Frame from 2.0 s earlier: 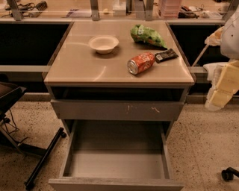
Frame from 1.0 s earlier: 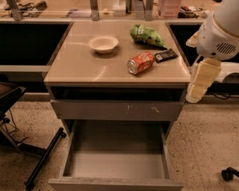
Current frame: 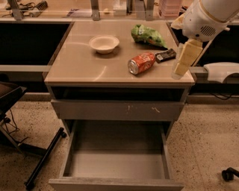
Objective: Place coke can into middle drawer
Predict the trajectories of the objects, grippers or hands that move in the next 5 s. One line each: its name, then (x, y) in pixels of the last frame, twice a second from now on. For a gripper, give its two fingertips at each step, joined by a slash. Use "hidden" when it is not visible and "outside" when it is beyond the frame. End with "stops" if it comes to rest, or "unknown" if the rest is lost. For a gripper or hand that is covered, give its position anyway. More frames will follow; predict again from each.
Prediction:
red coke can: (141, 63) (141, 63) (141, 63) (141, 63) (141, 63) (141, 63) (141, 63) (141, 63) (139, 63) (143, 63) (156, 62)
robot gripper: (176, 77)/(171, 26) (167, 68)/(162, 18) (164, 70)/(161, 24) (160, 72)/(157, 31) (154, 73)/(151, 35) (148, 74)/(145, 40) (145, 78)/(140, 46) (143, 76)/(139, 48) (140, 73)/(138, 53) (144, 71)/(142, 55) (157, 70)/(156, 54)

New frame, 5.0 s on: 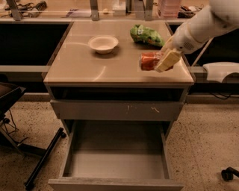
red coke can: (156, 62) (177, 63) (183, 73) (177, 86) (158, 107) (147, 121) (137, 135) (135, 139) (134, 144) (134, 150) (135, 154)
robot gripper: (157, 70)/(156, 54) (176, 74)/(175, 58) (181, 85)/(181, 68) (175, 97)/(175, 82) (155, 117)/(157, 104) (145, 130)/(146, 118) (134, 143)/(136, 132) (132, 146)/(134, 137) (130, 150)/(133, 141) (131, 155)/(133, 146) (131, 159)/(134, 150)

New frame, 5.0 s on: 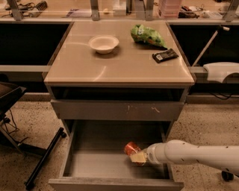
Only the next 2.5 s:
red coke can: (135, 154) (136, 156) (137, 159) (137, 159) (139, 161) (141, 164)
robot gripper: (131, 159)/(134, 150) (133, 162)/(135, 153) (134, 164)/(136, 156) stops

